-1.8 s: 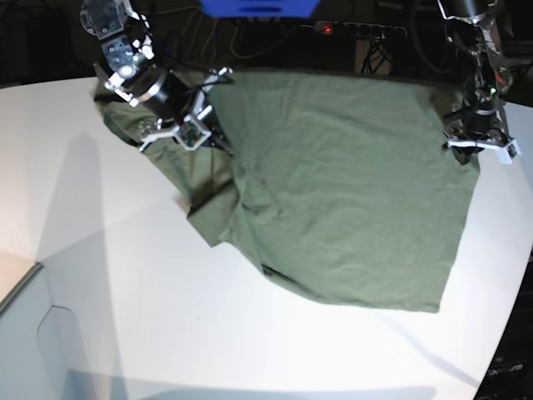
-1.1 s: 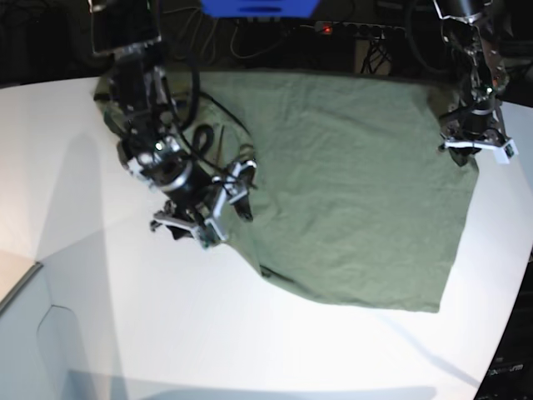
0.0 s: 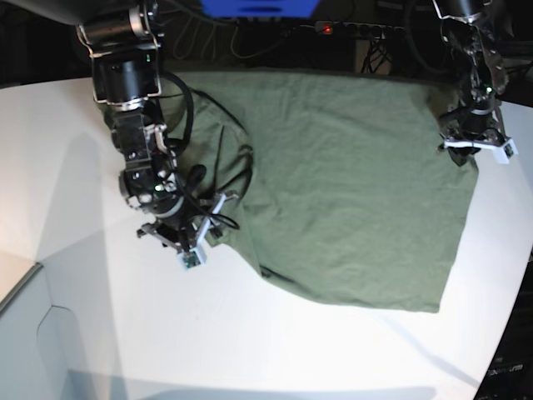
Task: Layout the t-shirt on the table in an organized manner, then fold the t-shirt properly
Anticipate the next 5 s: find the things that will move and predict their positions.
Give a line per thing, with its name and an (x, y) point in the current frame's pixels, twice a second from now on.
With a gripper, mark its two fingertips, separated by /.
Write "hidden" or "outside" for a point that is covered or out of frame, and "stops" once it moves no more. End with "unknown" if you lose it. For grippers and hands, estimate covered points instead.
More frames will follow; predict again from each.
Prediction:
green t-shirt: (321, 177) (318, 178) (312, 183) (307, 185) (304, 185) (304, 185) (304, 185) (301, 186) (286, 190) (280, 191) (278, 190)
robot's right gripper: (217, 233)/(198, 240) (204, 244)/(202, 245) (199, 282)/(197, 283) (192, 326)/(178, 330) (218, 266)/(189, 277) (218, 199)/(190, 207) (208, 201)/(183, 208) (202, 195)/(198, 196) (111, 264)/(109, 264) (108, 231)/(93, 230) (97, 205)/(72, 203)

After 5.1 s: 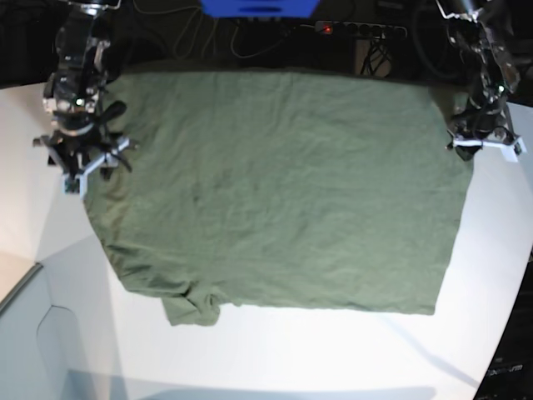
green t-shirt: (277, 190) (278, 192) (271, 207) stops
robot's left gripper: (473, 144)/(461, 154) (465, 152)/(454, 163) (455, 194)/(445, 206) (481, 157)/(472, 169) (487, 117)/(475, 131) (467, 103)/(454, 116) (466, 103)/(460, 108) (464, 104)/(462, 106) (465, 104)/(462, 106) (471, 117)/(468, 119) (475, 126)/(472, 128)
robot's right gripper: (106, 180)/(80, 178) (128, 181)/(104, 178) (116, 222)/(94, 219) (100, 194)/(74, 193) (116, 138)/(88, 136) (116, 123)/(89, 122) (119, 102)/(92, 100) (123, 91)/(96, 89) (129, 95)/(128, 95) (106, 142)/(105, 142) (103, 150)/(102, 150)

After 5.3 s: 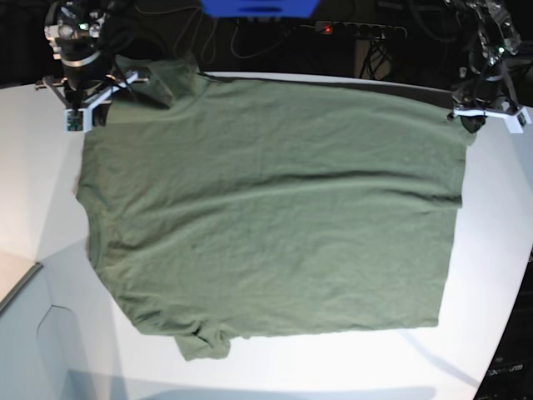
green t-shirt: (270, 207) (270, 207) (270, 207) (270, 207) (270, 207) (270, 207) (266, 206) (263, 212) (265, 224) (266, 232) (266, 235)
robot's left gripper: (474, 125)/(471, 127) (473, 126)/(470, 128) (472, 126)/(470, 128) (472, 126)/(470, 128) (472, 126)/(470, 128) (472, 126)/(470, 128) (472, 125)/(469, 128) (479, 132)/(476, 134) (480, 155)/(477, 157) (480, 186)/(477, 188) (486, 180)/(472, 194)
robot's right gripper: (103, 122)/(98, 122) (116, 103)/(85, 104) (138, 95)/(113, 99) (110, 106)/(109, 106) (112, 87)/(102, 89) (129, 84)/(98, 87) (127, 87)/(121, 87) (93, 108)/(91, 109) (95, 163)/(93, 163) (103, 189)/(100, 189) (120, 193)/(105, 194)

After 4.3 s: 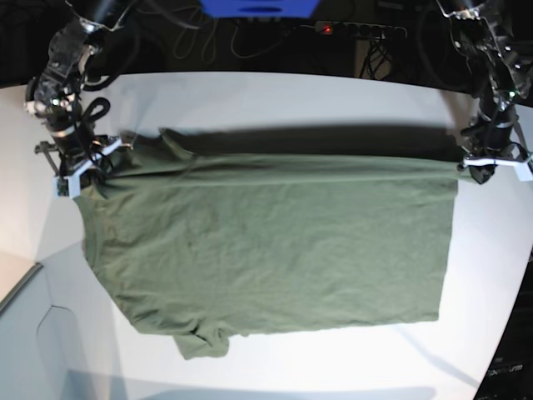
robot's left gripper: (482, 175)/(479, 177) (475, 185)/(473, 187) (494, 179)/(477, 196) (475, 141)/(459, 157) (465, 140)/(451, 152) (464, 144)/(451, 157) (454, 153)/(453, 154) (459, 150)/(458, 151) stops
robot's right gripper: (101, 182)/(99, 182) (106, 194)/(104, 194) (105, 195)/(81, 196) (102, 173)/(77, 174) (102, 171)/(77, 172) (101, 171)/(77, 172) (101, 173)/(76, 174) (74, 175)/(51, 172) (84, 169)/(62, 165) (93, 176)/(77, 174) (79, 163)/(77, 163)

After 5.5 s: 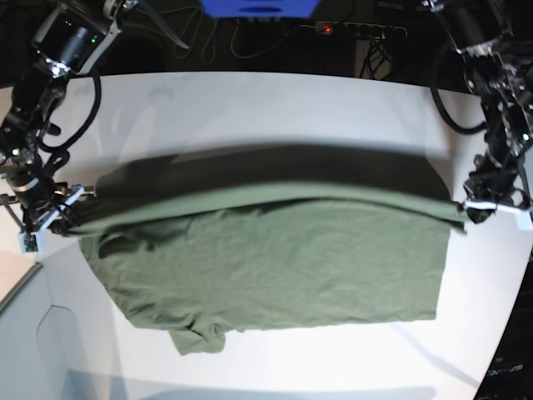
green t-shirt: (266, 239) (264, 235) (262, 219) (263, 206) (267, 196) stops
robot's left gripper: (477, 213)/(476, 214) (469, 177)/(468, 178) (462, 146)/(461, 146) (464, 127)/(463, 127) (477, 121)/(476, 121) (484, 116)/(469, 129) (497, 151)/(479, 166) (478, 161)/(461, 176) (470, 168)/(450, 182) (467, 172)/(453, 180) (462, 168)/(452, 174)
robot's right gripper: (64, 227)/(62, 227) (69, 182)/(67, 182) (75, 139)/(73, 139) (77, 114)/(76, 114) (84, 100)/(82, 100) (67, 117)/(47, 121) (95, 135)/(74, 139) (119, 166)/(90, 174) (122, 166)/(94, 173) stops

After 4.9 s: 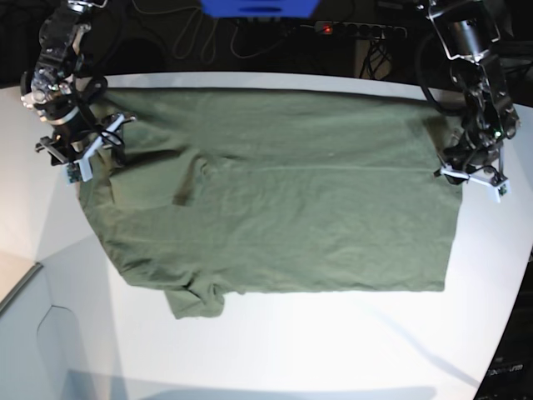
robot's left gripper: (463, 167)/(450, 175) (457, 170)/(456, 171) (467, 177)/(466, 178) (464, 173)/(462, 174) (463, 173)/(462, 174) (463, 173)/(462, 174) (463, 173)/(462, 173) (468, 181)/(468, 182) (474, 193)/(474, 194) (472, 197)/(472, 197) (470, 194)/(470, 194)
robot's right gripper: (122, 164)/(94, 171) (121, 163)/(93, 170) (120, 179)/(92, 186) (146, 176)/(116, 185) (145, 182)/(130, 187) (142, 183)/(134, 186) (142, 183)/(134, 186) (141, 184)/(133, 186) (139, 201)/(131, 203) (138, 202)/(114, 210) (149, 168)/(122, 176)

